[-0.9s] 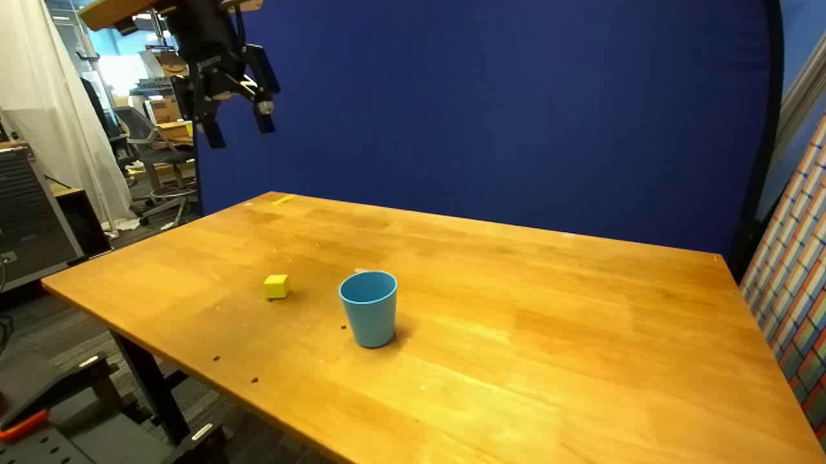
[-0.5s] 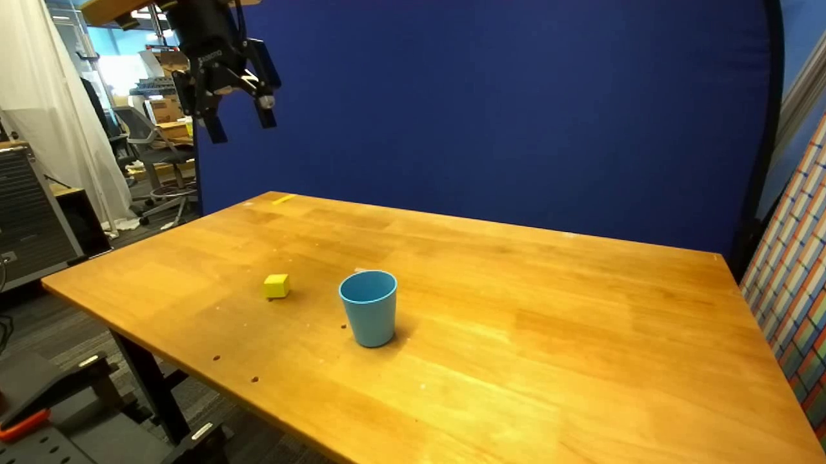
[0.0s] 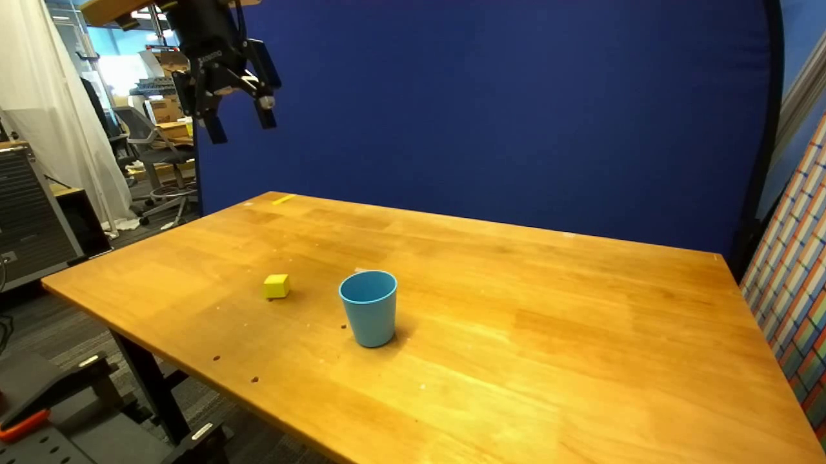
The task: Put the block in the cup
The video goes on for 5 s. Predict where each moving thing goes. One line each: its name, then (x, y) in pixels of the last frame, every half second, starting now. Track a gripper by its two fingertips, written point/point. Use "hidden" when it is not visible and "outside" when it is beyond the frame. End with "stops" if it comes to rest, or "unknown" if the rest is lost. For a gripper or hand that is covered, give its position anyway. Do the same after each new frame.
yellow block: (276, 286) (276, 286) (281, 284) (287, 283) (293, 280) (314, 273) (375, 260) (400, 242) hidden hidden hidden
gripper: (271, 128)/(225, 143) (289, 218)/(244, 221) (279, 282)/(236, 277) (303, 289)/(261, 288) (300, 289)/(271, 289) (322, 284)/(308, 284) (386, 272)/(372, 269) (415, 252)/(401, 248) (371, 275)/(358, 267) (357, 282)/(340, 268) (369, 263)/(332, 248)

